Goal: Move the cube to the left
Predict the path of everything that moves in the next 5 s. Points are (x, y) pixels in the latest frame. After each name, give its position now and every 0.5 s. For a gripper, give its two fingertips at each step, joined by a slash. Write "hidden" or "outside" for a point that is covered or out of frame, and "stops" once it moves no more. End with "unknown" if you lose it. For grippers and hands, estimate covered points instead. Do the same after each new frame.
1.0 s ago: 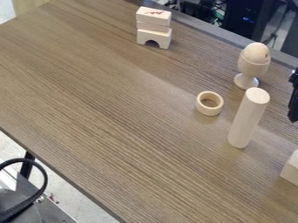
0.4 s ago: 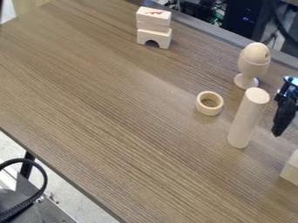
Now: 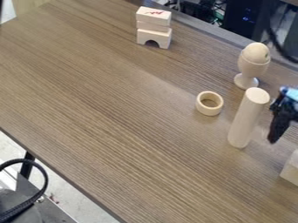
wooden cube: (295, 168) (295, 168) (295, 168) (295, 167) (295, 163) hidden hidden hidden (252, 62) (194, 68) (159, 83)
black robot gripper: (271, 142)/(296, 161) (272, 151)/(296, 170) (277, 151)/(296, 169) (277, 157)/(296, 174) (282, 159)/(296, 171) outside outside (284, 69)/(296, 79) (232, 65)/(271, 70) (175, 75)/(211, 75) (144, 89)/(174, 88)

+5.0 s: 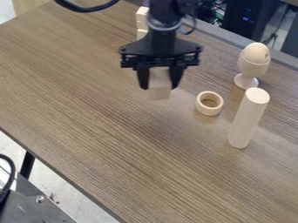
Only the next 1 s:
wooden cube: (159, 83) (150, 101) (152, 97)
black robot gripper: (144, 89)/(174, 88) (136, 107)/(163, 107) (133, 107)/(166, 105)

